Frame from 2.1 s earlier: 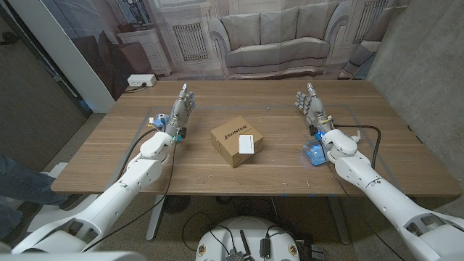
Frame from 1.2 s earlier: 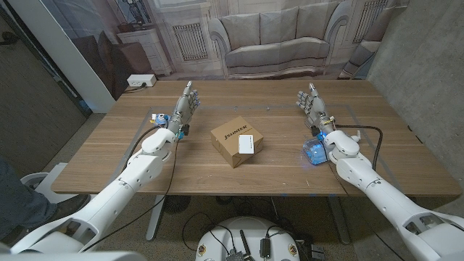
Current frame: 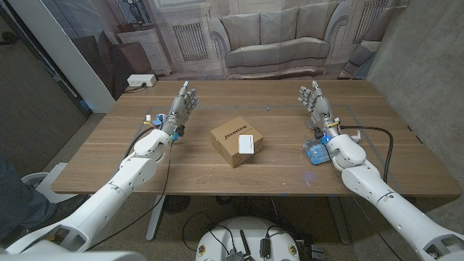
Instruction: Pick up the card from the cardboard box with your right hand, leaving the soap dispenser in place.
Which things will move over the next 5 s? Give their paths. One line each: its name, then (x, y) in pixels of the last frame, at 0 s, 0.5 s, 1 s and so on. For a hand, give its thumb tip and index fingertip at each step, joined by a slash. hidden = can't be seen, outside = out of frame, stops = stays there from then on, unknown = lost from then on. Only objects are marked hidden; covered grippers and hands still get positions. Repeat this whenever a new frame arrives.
right robot hand: (314, 81)/(302, 88) (312, 84)/(301, 90) (311, 87)/(299, 93) (312, 88)/(300, 94) (313, 90)/(301, 94) (315, 92)/(303, 95) (319, 95)/(304, 98) (321, 99)/(305, 100) (323, 100)/(307, 101) (323, 101)/(306, 102) (321, 104)/(304, 103)

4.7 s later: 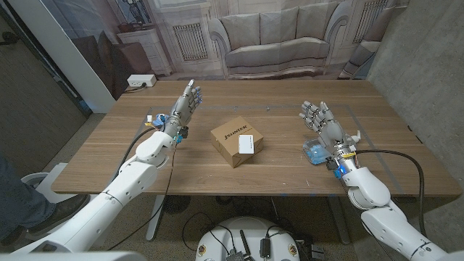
right robot hand: (322, 102)/(305, 102) (321, 105)/(304, 104) (320, 107)/(303, 106) (319, 110)/(301, 109) (314, 114)/(297, 111) (310, 119)/(293, 114) (306, 121)/(292, 116) (303, 122)/(292, 117) (300, 123)/(293, 119) (297, 132)/(291, 120) (291, 136)/(288, 121)

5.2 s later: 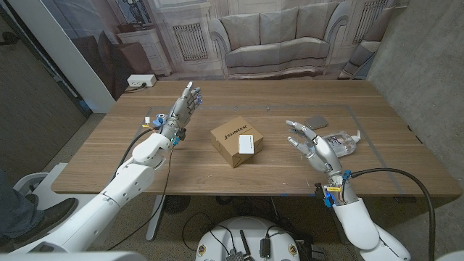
left robot hand: (191, 83)/(199, 88) (191, 81)/(199, 88) (190, 79)/(198, 86) (189, 78)/(197, 85) (189, 77)/(196, 84) (189, 76)/(196, 83) (188, 76)/(196, 82) stops
right robot hand: (289, 138)/(286, 122) (286, 139)/(286, 120) (283, 142)/(284, 122) (280, 145)/(284, 122) (278, 147)/(283, 124) (277, 151)/(280, 127) (276, 154)/(278, 130) (273, 157)/(274, 134) (271, 159)/(270, 137) (271, 161)/(268, 141) (269, 162)/(265, 144)

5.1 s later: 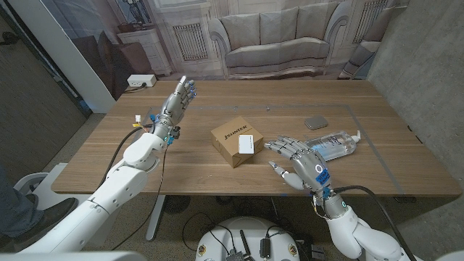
right robot hand: (269, 162)/(265, 145) (268, 161)/(262, 147) (267, 160)/(260, 148) (265, 159)/(257, 148) (263, 158)/(256, 148) (260, 156)/(253, 147) (259, 156)/(251, 146) stops

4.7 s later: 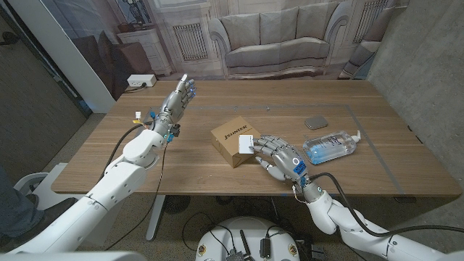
right robot hand: (256, 157)/(249, 147) (255, 157)/(248, 147) (254, 157)/(247, 146) (253, 157)/(247, 146) (253, 156)/(246, 147) (252, 154)/(246, 147) (252, 152)/(247, 146) (252, 149)/(247, 145) (252, 148)/(248, 145) stops

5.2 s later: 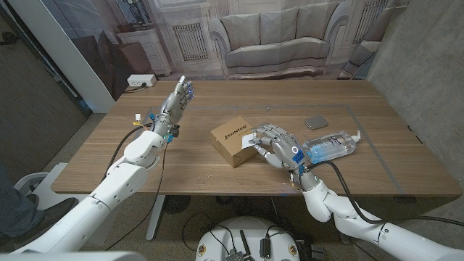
white card: (249, 141) (249, 139) (249, 138) (249, 135) (249, 131) (249, 128) (250, 125) (252, 122) (252, 119) stops
left robot hand: (183, 76)/(191, 83) (182, 76)/(190, 83) (180, 76)/(189, 83) (178, 77)/(187, 83) (176, 78)/(185, 84) (175, 79)/(184, 85) (174, 80)/(183, 86) (175, 82)/(184, 88) (175, 83)/(184, 89) stops
right robot hand: (253, 144)/(249, 141) (252, 142)/(248, 140) (251, 140)/(247, 138) (251, 137)/(248, 134) (251, 132)/(248, 130) (252, 129)/(249, 127) (253, 126)/(250, 123) (254, 122)/(251, 120) (254, 119)/(252, 117) stops

